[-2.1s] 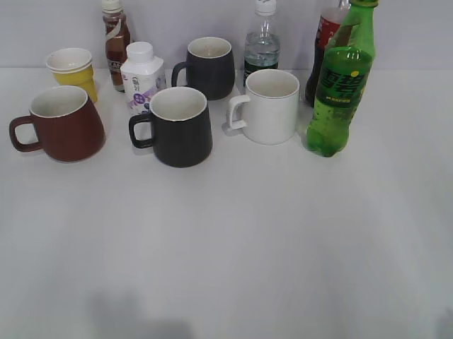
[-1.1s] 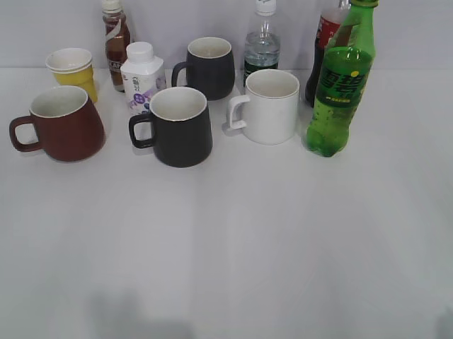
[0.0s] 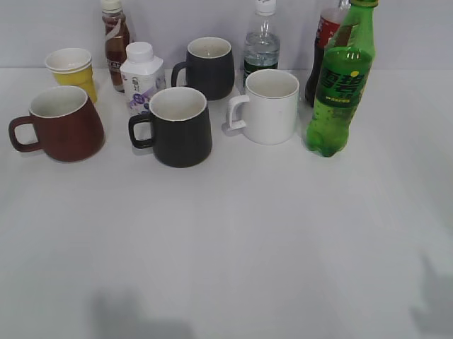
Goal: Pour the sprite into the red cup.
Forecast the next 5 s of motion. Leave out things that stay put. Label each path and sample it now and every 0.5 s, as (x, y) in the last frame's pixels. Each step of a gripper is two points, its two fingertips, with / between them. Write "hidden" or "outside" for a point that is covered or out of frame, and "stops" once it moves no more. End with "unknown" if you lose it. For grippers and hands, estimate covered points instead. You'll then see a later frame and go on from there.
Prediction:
red mug: (62, 124) (62, 124) (62, 124) (62, 124) (64, 122) (65, 120) (65, 118) (64, 115) (62, 112) (39, 107) (46, 116)
robot's left gripper: outside outside outside/(10, 127) outside/(19, 139) (9, 123)/(30, 125) (17, 118)/(37, 121) (17, 116)/(37, 120) (36, 108)/(44, 110) (36, 103)/(39, 104) (4, 87)/(7, 88) outside/(2, 91)
robot's right gripper: outside outside outside outside outside outside outside outside outside (358, 98)/(400, 87) (327, 111)/(363, 95)

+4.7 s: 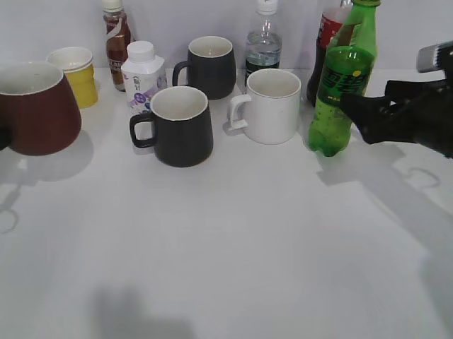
red mug: (30, 108) (55, 121) (85, 136) (120, 156) (148, 167) (193, 174) (241, 179) (257, 186) (263, 192) (267, 197) (268, 200)
green Sprite bottle: (343, 79) (343, 75) (344, 70) (348, 62) (356, 34) (353, 11) (344, 30) (341, 60) (342, 76) (343, 82) (341, 79)
robot's left gripper: outside (15, 94)/(18, 95) (47, 103)/(50, 105) (102, 122)/(106, 124) (128, 132)/(131, 134) (164, 143)/(167, 145) (227, 148)/(230, 151) (239, 141)/(241, 144) (242, 144)/(245, 147) (252, 147)/(255, 150) (255, 148)/(257, 151)
robot's right gripper: (345, 102)/(384, 89) (323, 106)/(356, 90) (313, 100)/(342, 84) (316, 95)/(335, 85) (329, 55)/(350, 42) (325, 38)/(345, 16) (318, 69)/(326, 35) (325, 96)/(326, 61) (334, 95)/(331, 61) (336, 92)/(331, 60) (336, 80)/(331, 47)

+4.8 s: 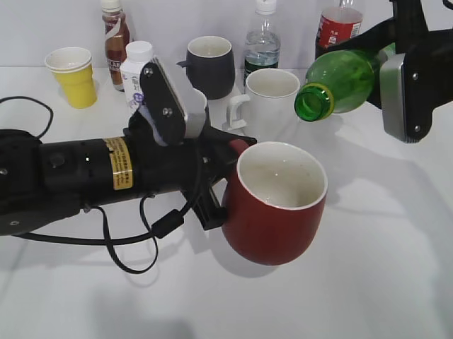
red mug: (268, 201) (269, 198) (270, 196) (265, 191) (264, 192) (263, 194) (261, 198) (259, 200) stops
green Sprite bottle: (344, 80) (334, 78) (325, 76) (326, 74) (326, 77) (327, 80) stops
robot's left gripper: (254, 148)/(256, 151) (257, 146)/(259, 149) (258, 142)/(260, 146) (251, 139)/(253, 143) (251, 140)/(253, 143) (249, 144)/(251, 148) (247, 147)/(249, 151) (246, 148)/(248, 152) stops
robot's right gripper: (336, 82)/(332, 49) (333, 78)/(329, 45) (317, 77)/(313, 43) (320, 75)/(316, 41) (321, 75)/(317, 42) (325, 75)/(319, 43) (325, 74)/(318, 43) (326, 73)/(318, 42) stops

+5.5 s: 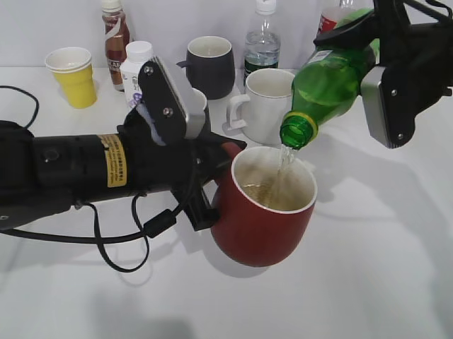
red mug: (258, 203) (258, 203) (258, 203) (187, 138) (117, 74) (47, 42) (59, 72) (74, 104) (77, 118) (74, 120) (73, 121)
green Sprite bottle: (329, 80) (329, 78) (326, 63) (348, 37) (369, 10) (387, 0) (386, 20) (383, 42) (382, 51) stops
robot's left gripper: (244, 151)/(246, 155) (244, 151)/(246, 155) (245, 151)/(247, 154) (229, 111)/(231, 114) (118, 43)/(121, 45) (16, 26)/(20, 28) (24, 66)/(27, 67) (41, 97)/(44, 98) (42, 105)/(45, 106) (35, 104)/(48, 106) (31, 120)/(47, 123)
robot's right gripper: (327, 70)/(319, 40) (327, 68)/(319, 38) (324, 69)/(322, 35) (304, 44)/(318, 9) outside outside (364, 47)/(390, 42) (356, 64)/(381, 59) stops

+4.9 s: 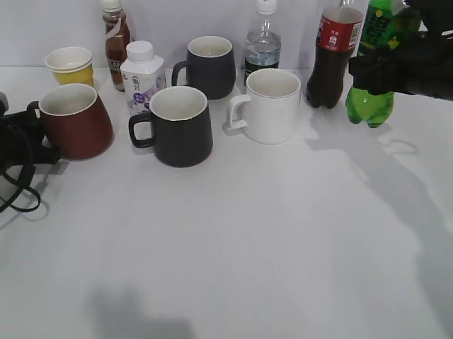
green Sprite bottle: (382, 52) (369, 60) (363, 79) (358, 81) stops
robot's left gripper: (31, 117)/(48, 120) (26, 119)/(43, 123) (14, 128)/(32, 132) outside/(17, 138) outside outside outside stops
robot's right gripper: (354, 64)/(379, 58) (339, 80)/(362, 74) (331, 103)/(353, 96) (323, 106)/(352, 96) (323, 116)/(354, 105) (345, 141)/(379, 132) (430, 156)/outside outside outside stops

